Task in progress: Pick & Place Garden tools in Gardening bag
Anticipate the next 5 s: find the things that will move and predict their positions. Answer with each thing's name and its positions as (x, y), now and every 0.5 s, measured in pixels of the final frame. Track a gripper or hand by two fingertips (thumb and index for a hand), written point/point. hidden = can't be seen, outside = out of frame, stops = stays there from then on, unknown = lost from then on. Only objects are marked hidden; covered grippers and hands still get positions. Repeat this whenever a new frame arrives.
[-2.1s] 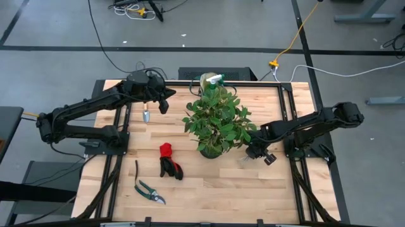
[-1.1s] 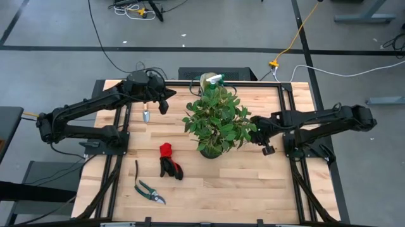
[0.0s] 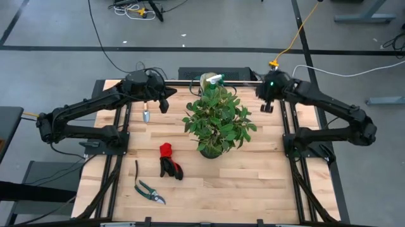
small hand rake with wooden handle: (260, 81) (258, 64) (250, 40) (239, 33) (229, 34) (223, 34) (222, 34) (220, 41) (217, 48) (217, 51) (216, 53)
robot's left gripper: (177, 91)/(177, 91) (177, 90)/(177, 91) (178, 88)/(178, 88) (178, 85)/(179, 85) (178, 80)/(178, 80) (179, 72)/(179, 72) (183, 66)/(186, 75) (189, 71)/(192, 82) (194, 69)/(197, 78) (198, 71)/(202, 78) (202, 68)/(204, 76)
robot's right gripper: (260, 92)/(260, 90) (259, 68)/(261, 65) (251, 45)/(253, 42) (235, 40)/(236, 37) (225, 42)/(226, 40) (219, 39)/(220, 38) (219, 39)/(220, 39) (217, 45)/(218, 46) (214, 53)/(214, 55) (213, 58)/(214, 59) (213, 59)/(214, 60)

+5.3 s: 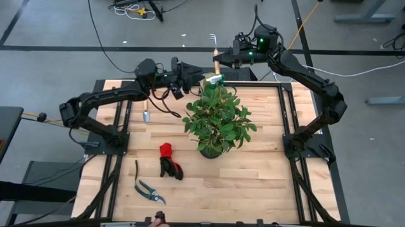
small hand rake with wooden handle: (216, 55) (216, 55) (216, 55) (215, 56) (213, 59) (213, 61) stops
human hand: (166, 225)/(159, 219) (179, 222)/(172, 216) (188, 221)/(182, 216) (189, 221)/(183, 216) (190, 224)/(184, 218) (189, 225)/(184, 217) (188, 225)/(185, 218) stops
robot's left gripper: (203, 70)/(205, 77) (213, 67)/(215, 74) (218, 69)/(219, 75) (219, 69)/(220, 75) (220, 72)/(221, 78) stops
robot's right gripper: (213, 59)/(214, 60) (213, 59)/(214, 60) (213, 59)/(214, 60) (213, 60)/(213, 61) (211, 64)/(211, 65) (211, 65)/(211, 66) (211, 65)/(211, 66) (211, 65)/(211, 67) (211, 65)/(212, 67) (210, 64)/(212, 68) (213, 65)/(216, 68)

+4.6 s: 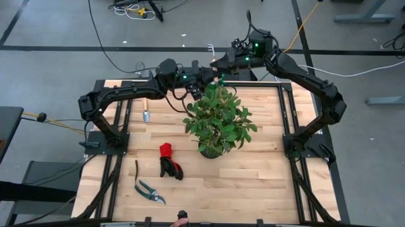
small hand rake with wooden handle: (214, 63) (213, 63) (212, 62) (208, 59) (207, 59) (204, 61) (198, 62) (192, 62) (188, 64) stops
human hand: (188, 226)/(187, 219) (187, 226)/(187, 219) (187, 224)/(185, 216) (183, 217)/(178, 206) (182, 217)/(177, 206) (177, 221)/(172, 210) (169, 218)/(164, 206) (162, 212)/(156, 201) (160, 210)/(155, 200) (163, 214)/(159, 206) (164, 218)/(160, 211)
robot's left gripper: (222, 74)/(222, 76) (222, 74)/(222, 76) (221, 71)/(221, 73) (217, 63)/(217, 66) (217, 65)/(217, 68) (214, 67)/(214, 70) (209, 71)/(208, 74) (203, 66)/(202, 69) stops
robot's right gripper: (211, 65)/(213, 68) (214, 63)/(217, 67) (219, 56)/(220, 60) (223, 50)/(224, 53) (223, 50)/(224, 53) (223, 50)/(224, 53) (223, 50)/(224, 53) (223, 50)/(224, 53) (223, 50)/(224, 51) (223, 46)/(224, 43) (226, 37)/(226, 36)

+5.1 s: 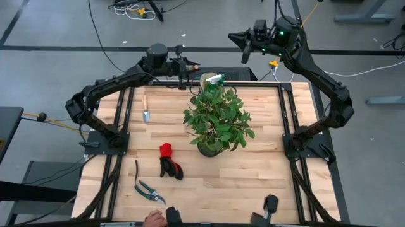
small hand rake with wooden handle: (189, 67) (189, 67) (197, 68) (204, 74) (208, 80) hidden hidden hidden hidden hidden hidden
human hand: (165, 218)/(159, 212) (166, 222)/(161, 217) (179, 219)/(173, 213) (190, 222)/(185, 216) (198, 224)/(193, 220) (201, 226)/(197, 223) (201, 226)/(196, 223) outside outside outside outside
robot's left gripper: (200, 66)/(200, 69) (200, 66)/(201, 69) (208, 66)/(209, 70) (215, 71)/(215, 74) (223, 83)/(223, 86) (227, 88)/(227, 92) (227, 87)/(227, 93) (227, 86)/(228, 93) (223, 79)/(224, 86) (211, 71)/(213, 78) (201, 67)/(202, 74)
robot's right gripper: (228, 37)/(229, 36) (247, 46)/(247, 46) stops

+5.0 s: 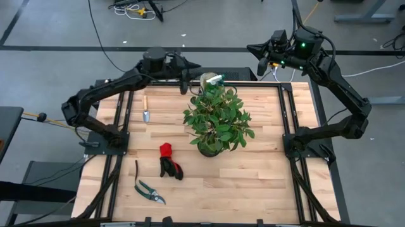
robot's left gripper: (201, 67)/(202, 74) (181, 64)/(184, 71) (167, 73)/(171, 77) (148, 81)/(154, 82) (143, 85)/(150, 86) (141, 96)/(152, 97) (140, 100)/(151, 100) (140, 102)/(151, 102) stops
robot's right gripper: (247, 47)/(247, 47) (247, 52)/(250, 47) (245, 59)/(249, 52) stops

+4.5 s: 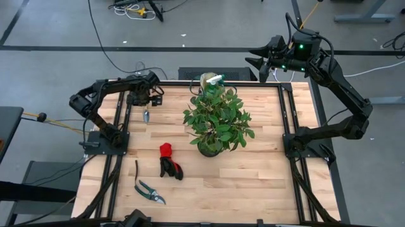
robot's right gripper: (245, 59)/(249, 52) (246, 59)/(249, 52) (243, 63)/(247, 55) (240, 66)/(244, 58) (240, 62)/(243, 55) stops

